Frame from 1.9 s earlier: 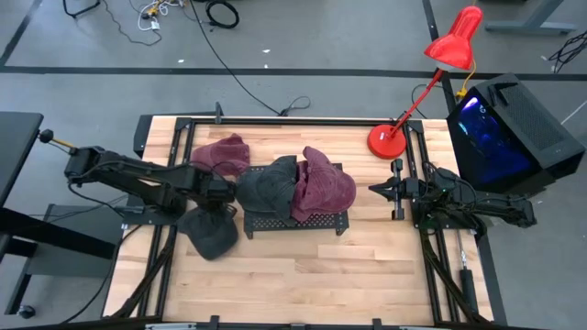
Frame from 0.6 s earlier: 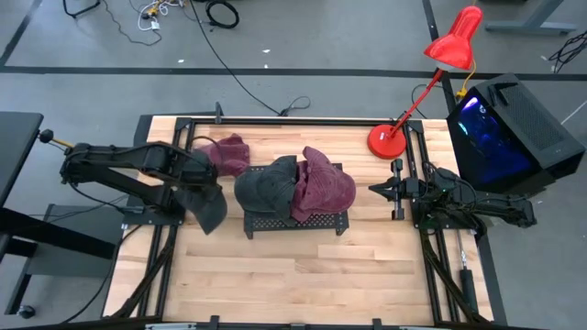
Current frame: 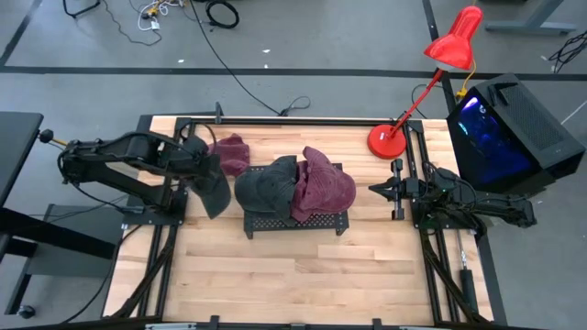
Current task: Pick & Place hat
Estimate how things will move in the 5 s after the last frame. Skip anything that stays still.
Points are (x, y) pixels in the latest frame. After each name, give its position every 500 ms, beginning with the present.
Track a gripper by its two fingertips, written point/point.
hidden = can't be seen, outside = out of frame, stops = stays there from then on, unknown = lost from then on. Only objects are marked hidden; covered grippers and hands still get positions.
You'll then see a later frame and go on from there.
dark gray baseball cap: (206, 186) (217, 173) (228, 169) (238, 172) (247, 177) (255, 180) (263, 182) stops
robot's left gripper: (208, 173)/(208, 173) (220, 163)/(220, 163) (233, 158)/(233, 158) (243, 166)/(243, 166) (251, 169)/(250, 169) (261, 178)/(261, 178) (268, 189)/(267, 189) (269, 191)/(265, 196) (273, 184)/(262, 200) (261, 171)/(252, 190) (232, 127)/(235, 150)

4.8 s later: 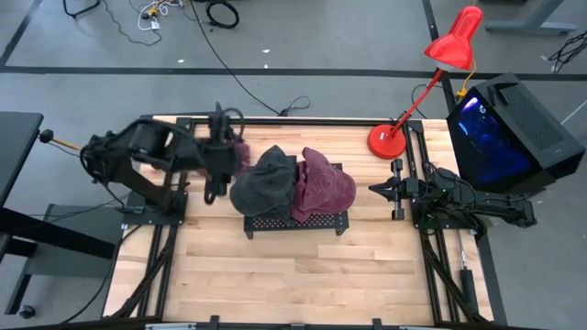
robot's left gripper: (246, 143)/(243, 166) (224, 115)/(230, 137) (222, 114)/(230, 133) (214, 113)/(226, 127) (217, 131)/(228, 144) (217, 135)/(227, 147) (224, 143)/(232, 156) (227, 147)/(233, 159) (229, 151)/(233, 159) (231, 154)/(231, 156) (230, 147)/(233, 157)

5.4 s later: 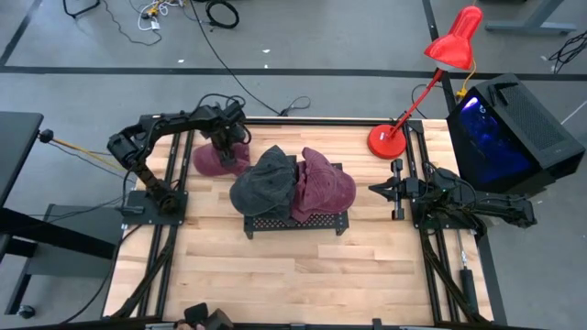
maroon baseball cap: (222, 157) (222, 157) (223, 158) (223, 157) (227, 151) (224, 136) (229, 114) (227, 103) (231, 112) (233, 144) (238, 184)
robot's left gripper: (228, 146)/(232, 159) (229, 151)/(232, 161) (231, 155)/(232, 155) (230, 151)/(230, 151) (229, 143)/(229, 143) (222, 127)/(222, 127) (224, 104)/(224, 104) (217, 92)/(217, 92) (221, 100)/(221, 100) (225, 130)/(225, 130) (222, 168)/(222, 168)

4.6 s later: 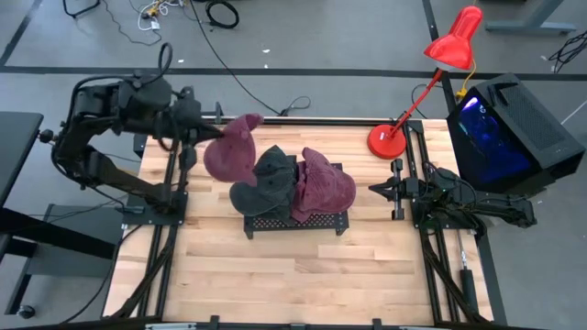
maroon baseball cap: (233, 150) (240, 192) (243, 231) (240, 265) (237, 299) (241, 293) (246, 286) (249, 279) (246, 276) stops
robot's left gripper: (224, 136)/(224, 136) (223, 178)/(223, 178) (228, 235)/(228, 235) (219, 285)/(219, 285) (227, 302)/(227, 302) (233, 303)/(233, 303) (237, 300)/(237, 300) (239, 286)/(239, 286) (240, 283)/(239, 282) (244, 286)/(239, 284) (232, 291)/(219, 296)

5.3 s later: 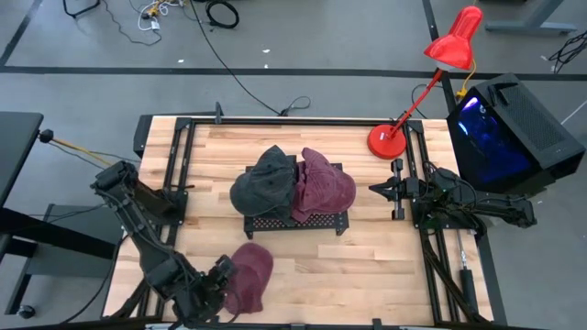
robot's left gripper: (226, 291)/(214, 302) (224, 294)/(215, 307) (221, 301)/(214, 314) (224, 305)/(217, 317) (226, 304)/(219, 315) (227, 301)/(222, 313) (227, 304)/(223, 313) (229, 309)/(226, 315) (226, 312)/(226, 312) (221, 306)/(221, 306) (221, 297)/(221, 297)

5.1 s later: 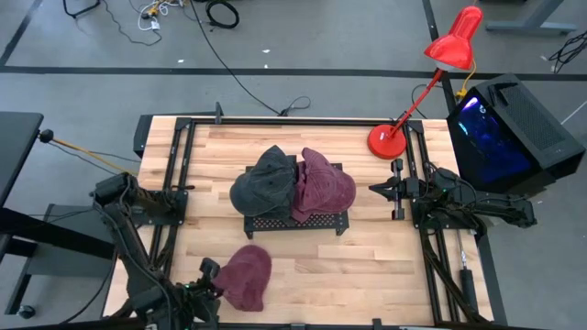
maroon baseball cap: (243, 279) (244, 282) (254, 280) (263, 277) (277, 254) (292, 238) (304, 213) (314, 182) (325, 157) (339, 161) (337, 169)
robot's left gripper: (222, 295)/(222, 295) (226, 287)/(226, 287) (236, 280)/(236, 281) (245, 268)/(245, 269) (259, 240)/(259, 241) (278, 210)/(278, 211) (290, 198)/(290, 198) (306, 146)/(306, 147) (326, 126)/(326, 126) (336, 127)/(336, 128) (338, 141)/(338, 141)

